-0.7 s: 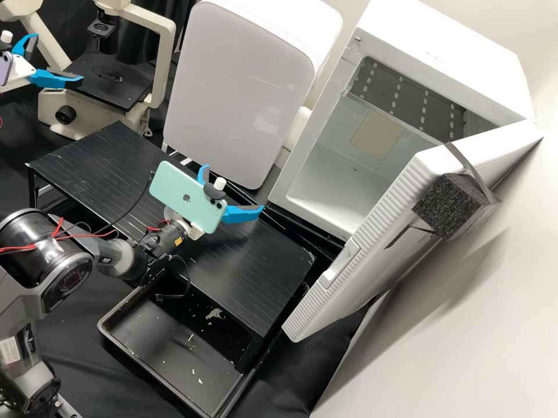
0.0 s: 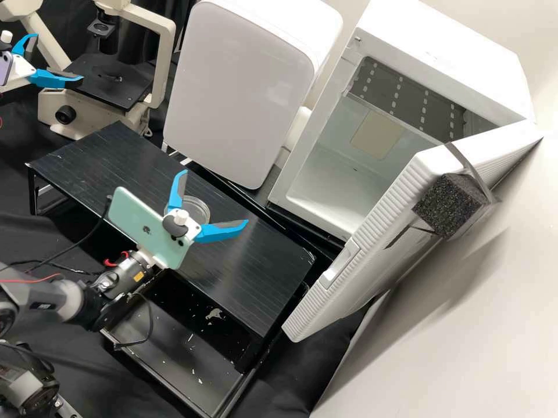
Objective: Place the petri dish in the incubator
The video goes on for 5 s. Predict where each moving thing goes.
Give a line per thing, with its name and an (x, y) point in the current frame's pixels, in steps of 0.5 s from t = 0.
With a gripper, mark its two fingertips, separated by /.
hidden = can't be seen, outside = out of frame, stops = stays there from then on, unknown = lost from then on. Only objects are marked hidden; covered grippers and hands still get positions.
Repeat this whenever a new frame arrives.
clear petri dish: (187, 214) (187, 214) (187, 214) (188, 214) (189, 214) (189, 214) (191, 214) (208, 215) (286, 218) (302, 210) (318, 203)
robot's right gripper: (246, 226)/(185, 174) (211, 219)/(142, 176) (209, 226)/(143, 186) (219, 237)/(158, 195) (215, 225)/(178, 199) (213, 224)/(176, 199) (212, 225)/(175, 200) (229, 231)/(193, 204) (304, 236)/(272, 201) (347, 214)/(315, 181) (359, 204)/(328, 172)

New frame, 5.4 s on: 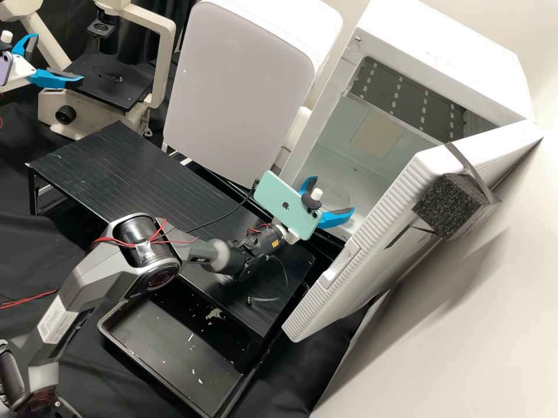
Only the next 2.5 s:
clear petri dish: (330, 197) (338, 204) (340, 208) stops
robot's right gripper: (353, 210)/(322, 181) (363, 219)/(333, 189) (369, 231)/(320, 182) (367, 241)/(319, 188) (357, 245)/(304, 188) (287, 277)/(240, 208)

